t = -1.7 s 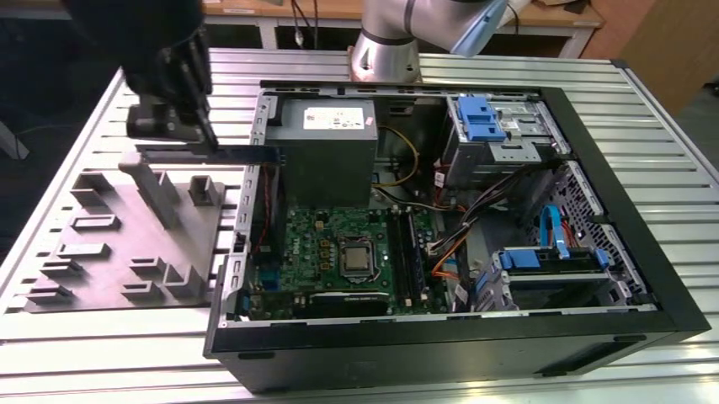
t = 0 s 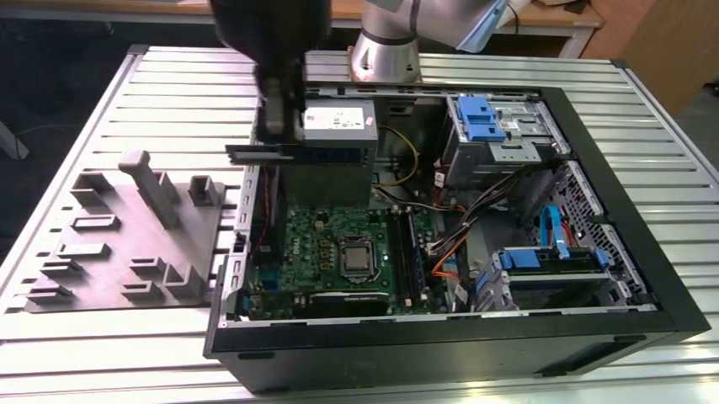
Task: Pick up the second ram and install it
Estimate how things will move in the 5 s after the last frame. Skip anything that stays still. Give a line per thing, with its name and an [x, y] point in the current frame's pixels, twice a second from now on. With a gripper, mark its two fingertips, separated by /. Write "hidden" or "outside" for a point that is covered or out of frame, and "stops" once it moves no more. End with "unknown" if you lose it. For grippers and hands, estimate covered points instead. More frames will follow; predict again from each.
RAM stick: [295, 155] [315, 155] [338, 155] [361, 155] [371, 156] [373, 157] [376, 158] [377, 160] [377, 164] [376, 168] [376, 172]
gripper: [293, 163]/[293, 164] [316, 162]/[316, 164] [339, 162]/[339, 163] [362, 162]/[362, 163] [377, 162]/[377, 163] [378, 162]/[378, 163] [377, 164]/[377, 165] [377, 167]/[377, 168] [377, 170]/[377, 171] [377, 174]/[377, 175] [376, 178]/[376, 179]

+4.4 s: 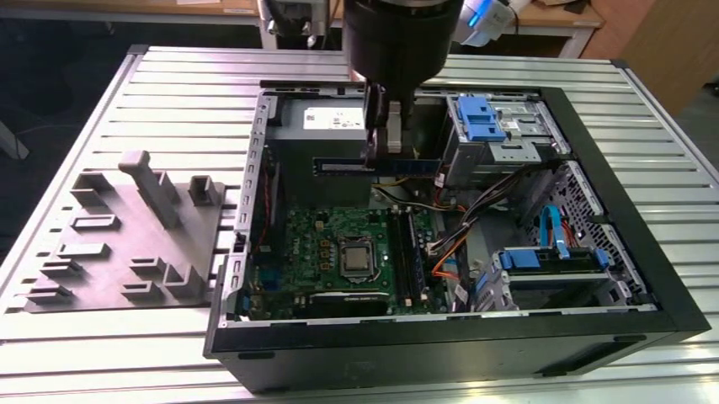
RAM stick: [376, 167] [376, 172] [376, 174] [374, 176] [372, 178] [371, 183] [371, 189] [371, 190] stops
gripper: [377, 173]/[377, 174] [376, 178]/[376, 179] [376, 179]/[376, 181] [374, 179]/[374, 180] [372, 183]/[373, 184] [372, 188]/[372, 189] [371, 193]/[371, 194] [371, 196]/[371, 197] stops

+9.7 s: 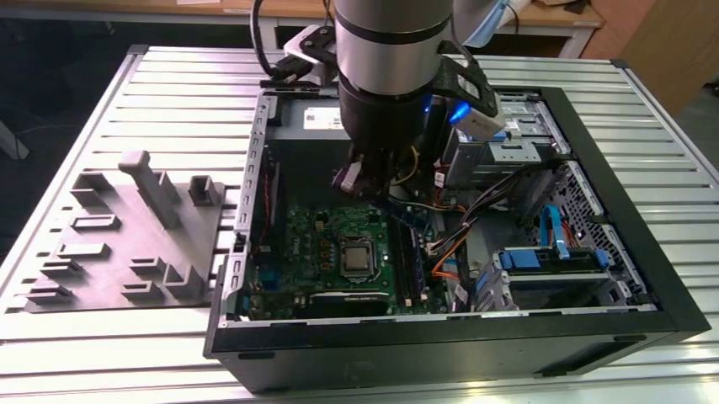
gripper: [380, 205]/[379, 205] [381, 206]/[380, 206] [382, 207]/[382, 207] [383, 208]/[382, 209] [384, 209]/[383, 210] [385, 211]/[384, 211] [386, 212]/[385, 213] [386, 214]/[385, 214] stops

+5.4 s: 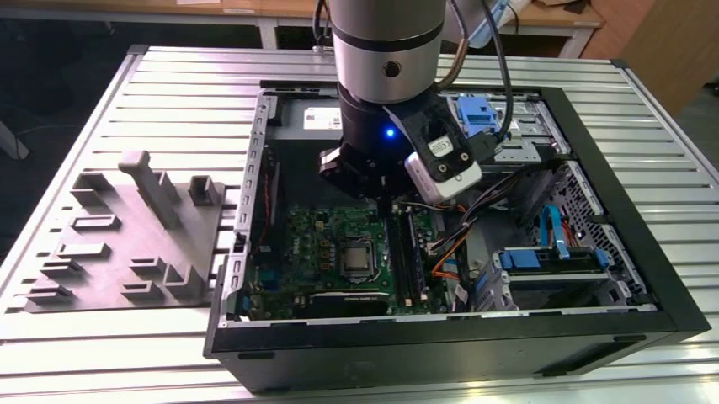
RAM stick: [385, 210] [385, 210] [387, 210] [390, 210] [394, 211] [396, 212] [399, 214] [401, 216] stops
gripper: [387, 219]/[386, 219] [387, 219]/[386, 219] [388, 219]/[387, 219] [392, 219]/[391, 219] [395, 219]/[394, 219] [396, 218]/[395, 218] [397, 220]/[396, 220] [402, 222]/[400, 222] stops

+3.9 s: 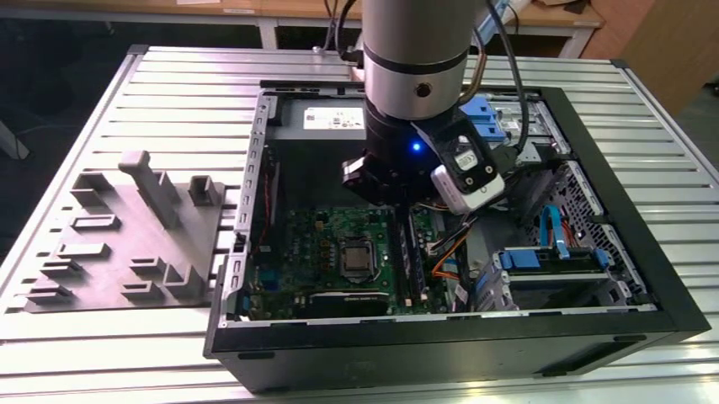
RAM stick: [403, 218] [404, 219] [404, 221] [404, 222] [404, 224] [405, 226] [406, 229] [407, 232] [408, 235] [407, 238] [407, 241]
gripper: [404, 223]/[403, 223] [404, 225]/[403, 225] [404, 226]/[403, 226] [404, 227]/[403, 227] [405, 228]/[404, 228] [408, 229]/[407, 229] [413, 230]/[412, 231] [412, 234]/[411, 234] [412, 236]/[411, 236] [410, 239]/[409, 239] [409, 241]/[408, 241]

